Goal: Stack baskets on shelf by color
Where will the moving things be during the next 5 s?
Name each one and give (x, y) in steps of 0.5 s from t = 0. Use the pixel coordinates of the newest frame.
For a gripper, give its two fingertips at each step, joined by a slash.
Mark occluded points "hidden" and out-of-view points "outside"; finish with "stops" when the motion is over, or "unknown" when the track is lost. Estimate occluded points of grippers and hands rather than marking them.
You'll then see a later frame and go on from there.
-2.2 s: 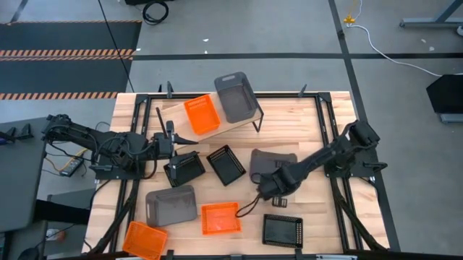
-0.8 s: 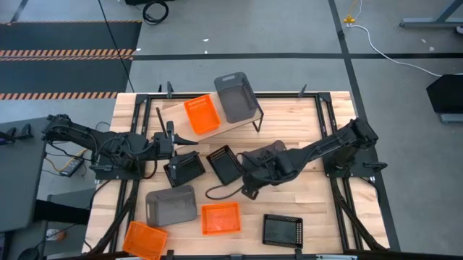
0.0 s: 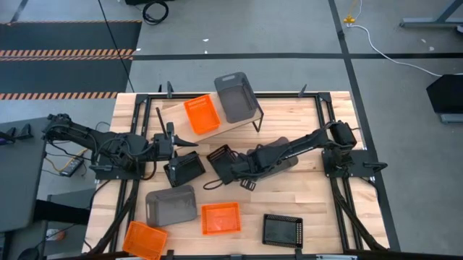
gray plastic basket: (271, 160) (266, 155) (280, 159) (274, 142) (267, 132) (254, 107) (237, 87) (230, 78) (234, 85) (234, 93) (234, 96)
robot's right gripper: (250, 172)/(253, 164) (263, 175)/(263, 174) (278, 180)/(278, 179) (272, 168)/(272, 168) (267, 158)/(268, 158) (257, 135)/(257, 135) (248, 113)/(248, 113) (245, 100)/(245, 100) (248, 103)/(248, 102) (248, 106)/(247, 105) (247, 108)/(246, 104)

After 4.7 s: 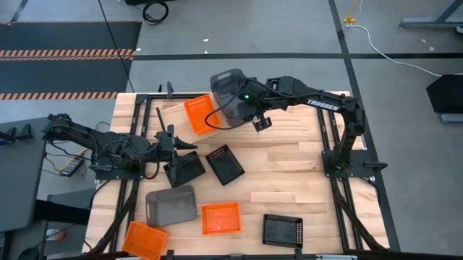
robot's left gripper: (198, 147)/(199, 155) (198, 147)/(199, 155) (198, 147)/(199, 156) (200, 154)/(200, 162) (202, 166)/(201, 174) (200, 166)/(201, 172) (192, 176)/(194, 181) (193, 171)/(194, 177) (185, 172)/(181, 177) (170, 177)/(166, 182) (162, 171)/(158, 176)
robot's right gripper: (247, 108)/(247, 106) (246, 111)/(244, 106) (246, 113)/(245, 107) (246, 124)/(246, 118) (264, 156)/(264, 151) (269, 174)/(269, 169) (271, 165)/(271, 161) (268, 165)/(269, 161) (272, 174)/(273, 170) stops

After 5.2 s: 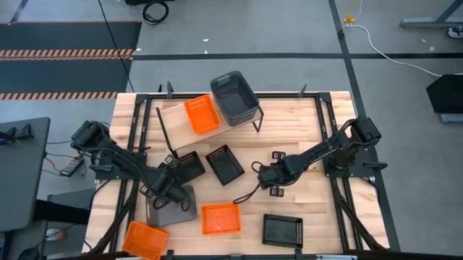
black slotted basket: (184, 169) (186, 170) (190, 169) (192, 169) (190, 167) (187, 163) (190, 164) (192, 165) (195, 165) (204, 135) (195, 102)
robot's left gripper: (165, 171)/(161, 176) (169, 172)/(165, 176) (171, 173)/(168, 178) (176, 172)/(173, 177) (181, 176)/(178, 180) (179, 179)/(179, 179) (186, 175)/(186, 176) (184, 170)/(184, 170) (185, 173)/(185, 174) (188, 148)/(188, 148) (183, 116)/(183, 117)

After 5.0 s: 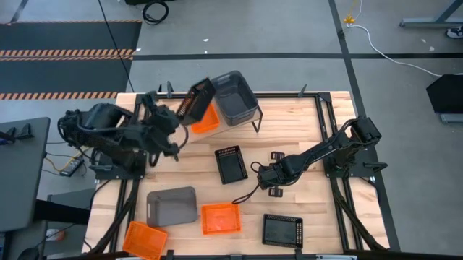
black slotted basket: (195, 102) (179, 105) (169, 105) (162, 111) (157, 116) (166, 120) (173, 121) stops
robot's left gripper: (183, 116)/(183, 117) (173, 114)/(173, 115) (166, 115)/(166, 116) (165, 127)/(165, 127) (165, 133)/(165, 134) (167, 129)/(168, 129) (174, 133)/(175, 134) (178, 135)/(179, 138) (185, 136)/(187, 139) (208, 159)/(209, 162) (229, 176)/(229, 181)
robot's right gripper: (270, 177)/(271, 173) (270, 178)/(271, 173) (270, 178)/(271, 173) (270, 178)/(271, 173) (270, 178)/(270, 173) (270, 178)/(270, 173) (269, 178)/(269, 174) (268, 178)/(269, 174) (268, 179)/(268, 174) (264, 181)/(264, 177) (277, 165)/(277, 160)

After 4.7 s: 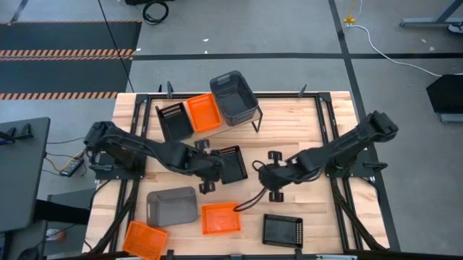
black slotted basket: (231, 165) (231, 165) (231, 165) (230, 164) (226, 157) (220, 144) (199, 118) (172, 114) (171, 117) (172, 119) (174, 120)
robot's left gripper: (217, 165)/(217, 169) (230, 176)/(230, 183) (233, 176)/(233, 187) (231, 176)/(231, 180) (226, 180)/(226, 180) (219, 168)/(219, 168) (205, 138)/(206, 138) (179, 133)/(179, 133) (179, 139)/(179, 139) (179, 135)/(180, 138) (178, 133)/(180, 137)
robot's right gripper: (263, 181)/(263, 176) (282, 159)/(283, 154) (284, 162)/(285, 157) (286, 163)/(287, 159) (285, 164)/(286, 160) stops

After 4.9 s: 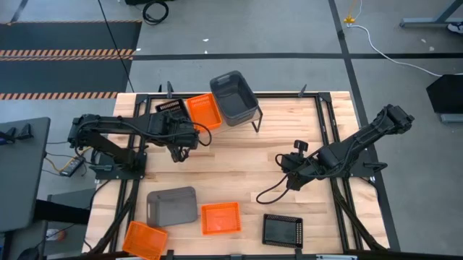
orange slotted basket: (221, 218) (221, 218) (221, 218) (221, 218) (221, 218) (221, 218) (221, 218) (221, 218) (224, 217) (231, 197) (222, 151)
robot's left gripper: (178, 133)/(180, 137) (178, 132)/(180, 136) (177, 131)/(181, 138) (176, 135)/(180, 144) (190, 147)/(192, 154) (206, 195)/(203, 201) (206, 218)/(201, 222) (207, 220)/(202, 224) (211, 219)/(206, 222) (221, 211)/(221, 211) (218, 170)/(218, 170)

